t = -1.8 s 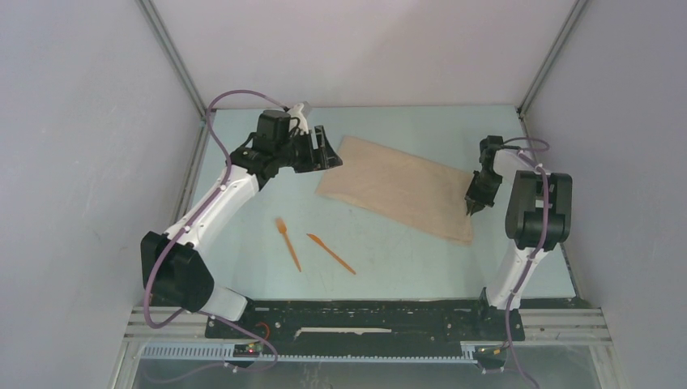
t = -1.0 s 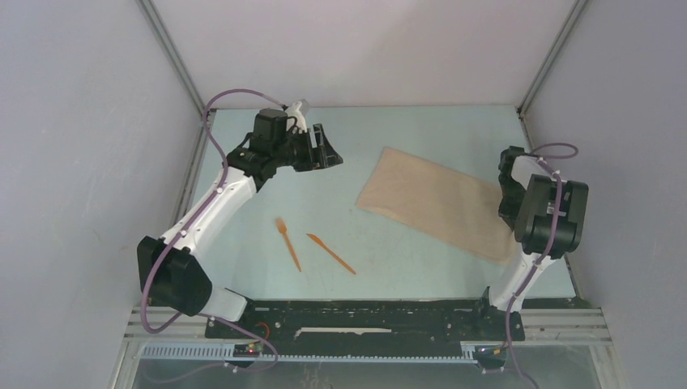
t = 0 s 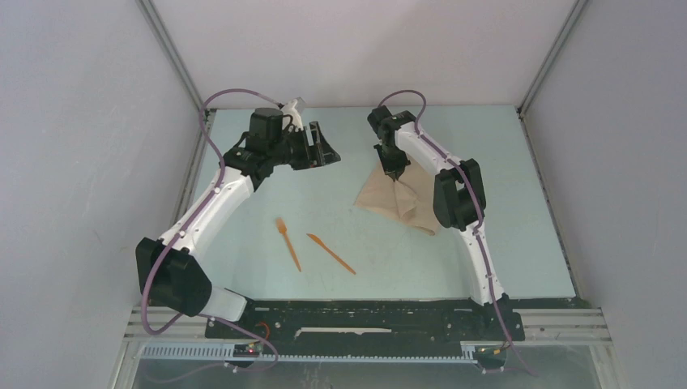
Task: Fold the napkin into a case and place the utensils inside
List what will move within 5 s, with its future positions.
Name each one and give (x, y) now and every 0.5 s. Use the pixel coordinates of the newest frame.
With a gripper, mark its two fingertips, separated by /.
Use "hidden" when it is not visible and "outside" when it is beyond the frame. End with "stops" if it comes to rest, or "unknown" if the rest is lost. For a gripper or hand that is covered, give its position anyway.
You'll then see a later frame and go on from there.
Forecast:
robot's right gripper: (398, 179)/(398, 179) (388, 181)/(388, 181) (391, 184)/(391, 184) (389, 183)/(389, 183) (386, 177)/(386, 177) (383, 176)/(383, 176) (382, 178)/(382, 178) (372, 176)/(384, 175) (394, 189)/(410, 196) (390, 190)/(403, 200) (363, 189)/(376, 197)

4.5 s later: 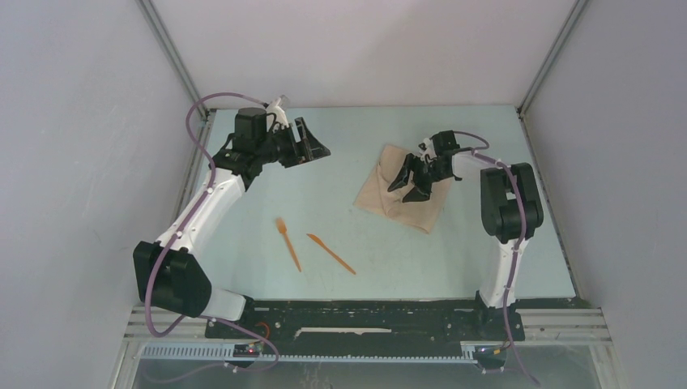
robot's left gripper: (313, 156)/(328, 152) (313, 157)/(328, 152) (313, 157)/(328, 152) (316, 159)/(332, 154) (316, 160)/(332, 155) (328, 165)/(341, 162) (374, 192)/(374, 192) (363, 196)/(363, 196) (361, 197)/(363, 196) (358, 179)/(362, 177) (350, 179)/(353, 178)
robot's right gripper: (390, 190)/(402, 200) (359, 189)/(372, 196) (383, 197)/(402, 199) (367, 201)/(374, 205) (358, 198)/(360, 200) (369, 189)/(380, 196) (415, 207)/(419, 212) (414, 225)/(419, 229) (427, 228)/(437, 237) (423, 231)/(430, 237) (423, 233)/(424, 233)

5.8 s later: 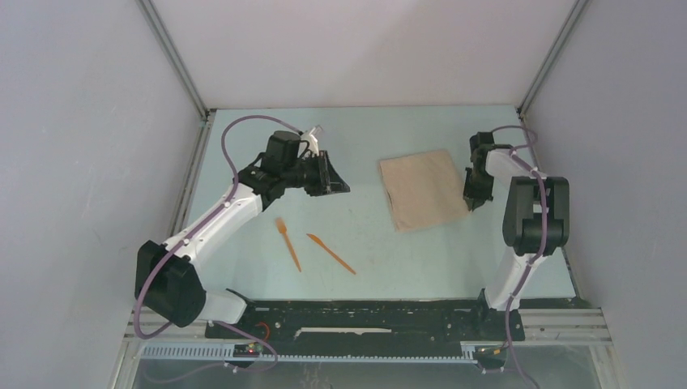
beige cloth napkin: (423, 190) (424, 188) (425, 185) (423, 186) (419, 193) (421, 211) (422, 217) stops
robot's left gripper: (346, 189)/(348, 188) (356, 179)/(370, 176) (371, 164)/(385, 163) (379, 174)/(386, 173) (374, 206)/(375, 206) (378, 254)/(391, 246) (401, 237)/(402, 237) (395, 253)/(401, 252) (401, 254)/(403, 254) (397, 259)/(399, 259) (395, 253)/(406, 252)
robot's right gripper: (473, 208)/(473, 208) (460, 167)/(476, 171) (430, 190)/(442, 195) (435, 192)/(446, 197) (438, 210)/(448, 216) (415, 214)/(426, 221) (388, 205)/(392, 208) (384, 210)/(386, 213) (381, 215)/(383, 217) (373, 201)/(376, 204) (416, 178)/(427, 183)

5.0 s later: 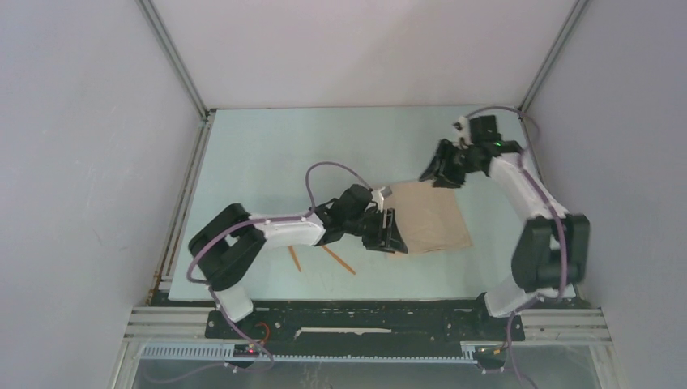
robot's left gripper: (396, 251)/(407, 250) (350, 194)/(363, 197) (340, 198)/(354, 203) (337, 200)/(354, 206) (335, 198)/(352, 203) (334, 199)/(351, 204) (332, 200)/(350, 204) stops
robot's right gripper: (422, 180)/(432, 185) (459, 233)/(468, 243) (463, 233)/(472, 245) (463, 234)/(470, 243) (460, 235)/(462, 237) (452, 235)/(452, 235) (410, 214)/(410, 214) (391, 200)/(391, 200) (380, 191)/(380, 191) stops

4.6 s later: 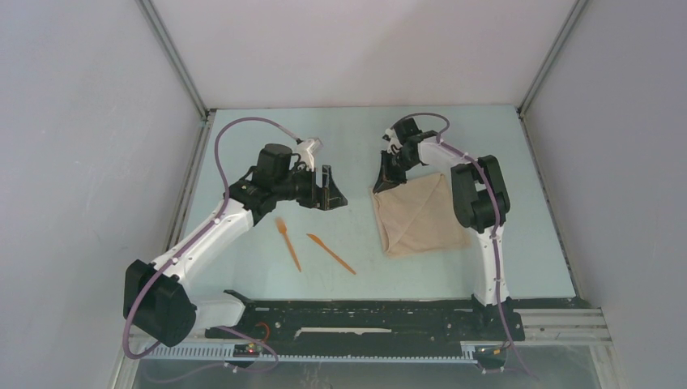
robot's left gripper: (328, 197)/(346, 201) (328, 198)/(346, 202) (336, 203)/(350, 203) (390, 196)/(391, 196) (380, 196)/(380, 196) (379, 195)/(379, 195) (378, 196)/(378, 196) (378, 195)/(378, 195) (378, 195)/(378, 195) (378, 195)/(378, 195) (372, 191)/(381, 187)
robot's right gripper: (375, 192)/(375, 192) (374, 192)/(374, 192) (371, 188)/(381, 192) (416, 177)/(422, 184) (422, 173)/(426, 181) (440, 158)/(445, 169) (393, 197)/(400, 205) (379, 226)/(385, 234) (377, 234)/(383, 240) (378, 245)/(385, 251) (417, 230)/(429, 237)

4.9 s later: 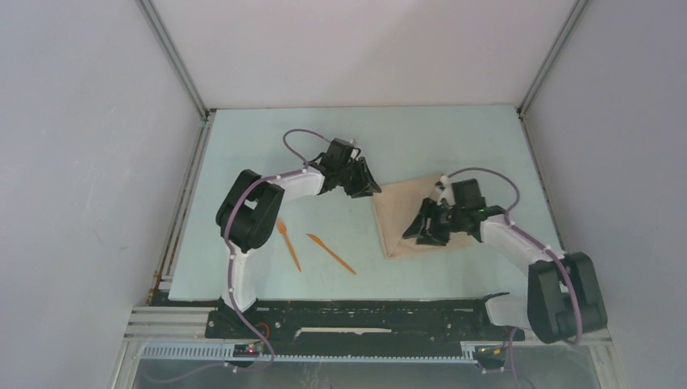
robot's left gripper: (373, 193)/(380, 190) (359, 216)/(370, 212) (356, 221)/(366, 218) (356, 222)/(367, 219) (357, 222)/(367, 219) (357, 220)/(368, 218) (358, 221)/(368, 218) (352, 221)/(362, 218) (321, 219)/(332, 216) (317, 224)/(328, 220) (317, 224)/(328, 221)
robot's right gripper: (405, 236)/(416, 241) (458, 235)/(463, 240) (461, 235)/(469, 243) (459, 237)/(466, 243) (463, 241)/(463, 241) (466, 237)/(466, 237) (469, 238)/(469, 238) (431, 215)/(447, 218) (380, 250)/(393, 243) (385, 255)/(395, 250) (386, 254)/(394, 251)

